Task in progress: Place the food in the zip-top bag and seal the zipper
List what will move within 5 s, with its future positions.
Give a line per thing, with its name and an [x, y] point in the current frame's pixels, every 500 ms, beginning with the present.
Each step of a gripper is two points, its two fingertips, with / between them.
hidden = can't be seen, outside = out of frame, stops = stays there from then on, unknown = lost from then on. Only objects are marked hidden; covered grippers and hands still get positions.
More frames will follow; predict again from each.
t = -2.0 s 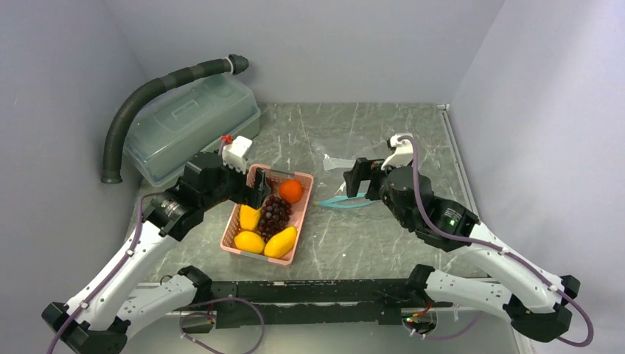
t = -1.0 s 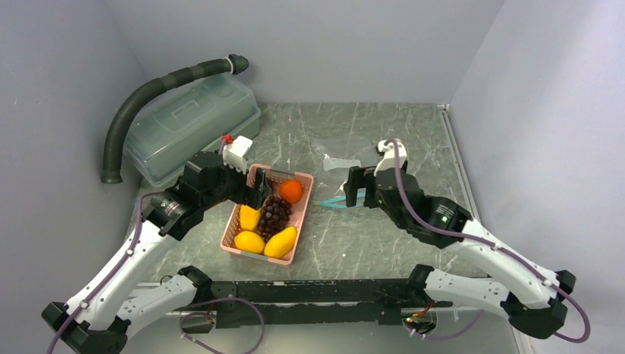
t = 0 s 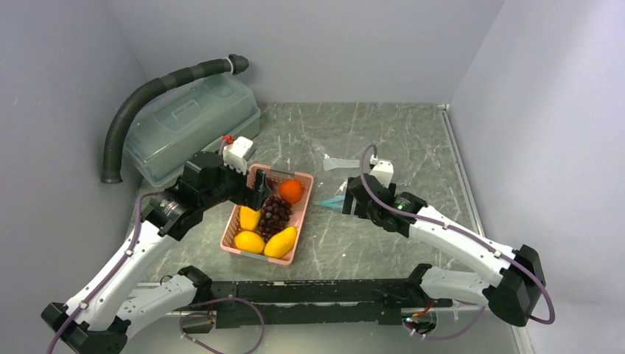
robot's right gripper: [348, 203]/[374, 207] [360, 208]/[376, 216] [367, 205]/[377, 212] [369, 199]/[379, 207] [368, 197]/[375, 204] [367, 199]/[373, 205] [371, 197]/[377, 203] [370, 195]/[376, 201] [366, 193]/[376, 202] [371, 198]/[371, 198] [364, 194]/[373, 201]

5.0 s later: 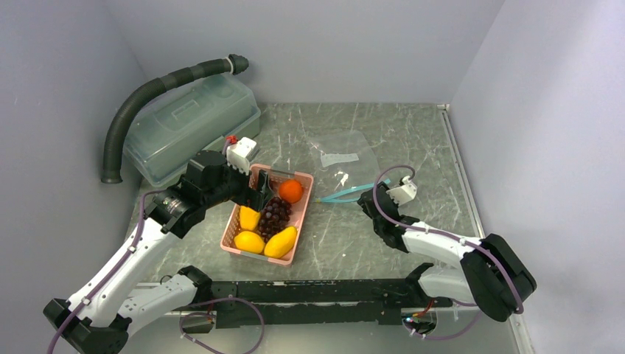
clear zip-top bag with blue zipper: [346, 166] [346, 166] [347, 166] [346, 164] [344, 170] [342, 175] [342, 180] stops
robot's left gripper: [248, 179]/[273, 193] [249, 180]/[274, 194] [249, 180]/[274, 194] [249, 180]/[274, 194] [254, 181]/[279, 193] [272, 182]/[298, 197] [296, 179]/[323, 193] [316, 180]/[341, 192] [324, 181]/[342, 190] [331, 182]/[337, 184] [336, 177]/[336, 177]
robot's right gripper: [364, 193]/[373, 201] [363, 196]/[369, 201] [366, 192]/[366, 192] [370, 183]/[370, 184] [370, 173]/[370, 173] [359, 165]/[359, 165] [355, 174]/[356, 174] stops

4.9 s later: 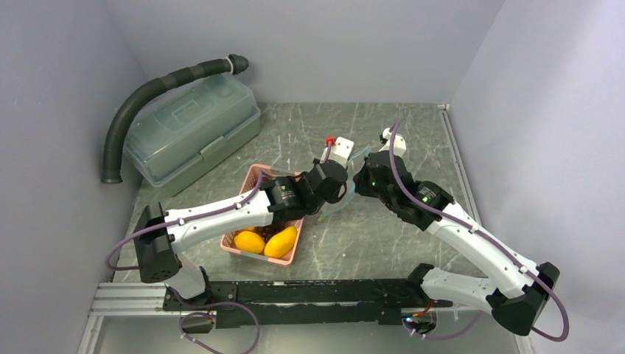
clear zip-top bag with blue zipper: [340, 182] [334, 176] [305, 176] [275, 182] [264, 184] [260, 179] [249, 182] [245, 181] [232, 177] stops
yellow lemon: [249, 242] [249, 242] [249, 242] [249, 242] [249, 242] [249, 242] [249, 242] [249, 242] [249, 242] [249, 242] [264, 251]
long yellow mango: [280, 243] [280, 243] [280, 243] [280, 243] [280, 243] [280, 243] [280, 243] [280, 243] [280, 243] [280, 243] [293, 243]
dark purple round fruit: [265, 186] hidden hidden [265, 186] [265, 186] hidden [265, 186] [265, 186] [265, 186] [265, 186] [260, 200]
robot's left gripper: [336, 179]/[336, 179] [332, 163]/[332, 163] [290, 156]/[290, 156] [249, 162]/[249, 162] [235, 170]/[235, 170] [228, 175]/[228, 175] [221, 177]/[221, 177] [211, 178]/[211, 178] [202, 178]/[202, 178] stops
robot's right gripper: [356, 177]/[356, 177] [357, 172]/[357, 172] [332, 175]/[332, 175] [300, 181]/[300, 181] [285, 183]/[288, 183] [282, 179]/[294, 177] [302, 195]/[316, 193] [300, 204]/[315, 203] [297, 217]/[312, 215] [298, 216]/[307, 215] [307, 213]/[307, 213]

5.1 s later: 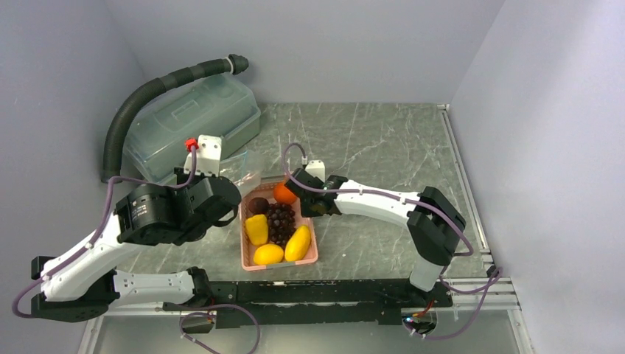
clear zip-top bag with blue zipper: [234, 176] [245, 174] [255, 177] [258, 179] [259, 179] [257, 182] [254, 184] [250, 185] [248, 186] stops
pink plastic basket: [277, 223] [314, 202] [331, 196] [337, 194] [337, 194] [337, 194] [337, 194] [337, 194] [335, 190] [341, 187] [353, 186]
orange: [285, 193] [323, 176] [336, 171] [342, 169] [342, 169] hidden hidden hidden [338, 165] [340, 161] [351, 160]
bunch of dark grapes: [280, 223] [317, 205] [333, 200] [338, 198] [338, 198] [338, 198] [338, 198] [338, 198] [337, 194] [344, 190] [356, 189]
yellow bell pepper: [257, 229] [294, 209] [311, 204] [316, 201] [316, 201] [316, 201] [316, 201] [316, 201] hidden hidden [338, 196]
yellow lemon: [269, 254] [304, 234] [320, 228] [326, 225] [326, 225] [326, 225] [326, 225] [326, 225] [329, 222] [339, 217] [352, 215]
long yellow mango: [298, 243] [334, 224] [351, 218] [355, 216] [355, 216] [355, 216] [355, 216] [355, 216] [356, 211] [363, 206] [375, 204]
dark purple round fruit: [258, 205] [295, 186] [308, 179] [312, 173] [312, 173] hidden hidden hidden hidden hidden hidden
robot's left gripper: [202, 177]/[202, 177] [208, 179]/[208, 179] [220, 179]/[220, 179] [226, 184]/[226, 184] [227, 185]/[227, 185] [226, 186]/[226, 186] [224, 188]/[224, 188] stops
robot's right gripper: [309, 211]/[310, 210] [345, 194]/[345, 194] [363, 188]/[364, 188] [364, 186]/[369, 186] [352, 169]/[363, 168] [323, 180]/[334, 178] [301, 198]/[312, 195] [299, 210]/[308, 208] [304, 210]/[306, 209] [308, 207]/[309, 207] [328, 202]/[329, 202]

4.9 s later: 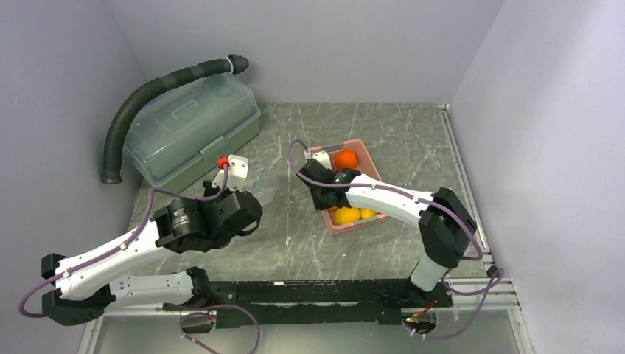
clear zip-top bag with blue zipper: [245, 188] [244, 190] [248, 193] [257, 205] [274, 206] [280, 209] [285, 209] [291, 204] [279, 199] [273, 199] [273, 204]
pink plastic basket: [349, 186] [368, 186] stops
orange: [346, 160] [369, 160] stops
bunch of dark grapes: [352, 189] [370, 189] stops
yellow bell pepper: [333, 197] [352, 195] [353, 195] hidden hidden hidden hidden [353, 195] stops
yellow lemon: [347, 215] [366, 215] [366, 215] [366, 215] [366, 215] [366, 215] hidden hidden hidden hidden [366, 215]
long yellow mango: [370, 204] [389, 204] [390, 204] hidden hidden [390, 204] stops
robot's left gripper: [221, 190]/[221, 190] [221, 191]/[221, 191] [227, 192]/[227, 192] [255, 196]/[255, 196] [270, 198]/[270, 198] [278, 198]/[278, 198] [285, 201]/[285, 201] [279, 198]/[279, 198] [258, 195]/[258, 195] stops
robot's right gripper: [323, 203]/[324, 203] [342, 202]/[343, 202] [334, 199]/[349, 196] [326, 201]/[341, 200] [313, 205]/[328, 206] [299, 204]/[314, 207] [294, 204]/[310, 207] [302, 206]/[304, 206] [300, 210]/[300, 210] [293, 206]/[295, 206] [288, 201]/[298, 202]

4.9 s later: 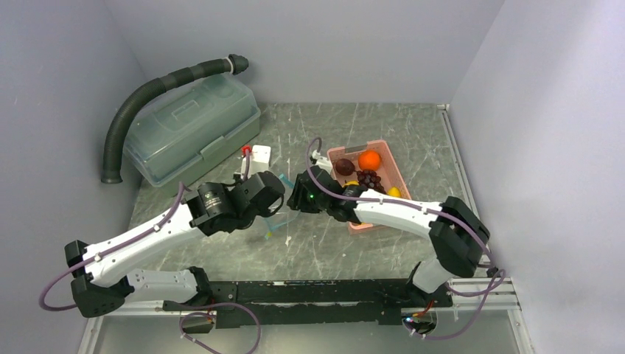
robot's right gripper: [288, 202]/[298, 204] [291, 194]/[305, 195] [324, 192]/[340, 192] [352, 186]/[371, 188] [350, 188]/[368, 189] [345, 190]/[363, 192] [341, 186]/[359, 187] [337, 184]/[357, 186] [337, 184]/[360, 187] [339, 185]/[360, 187] [347, 182]/[369, 184]

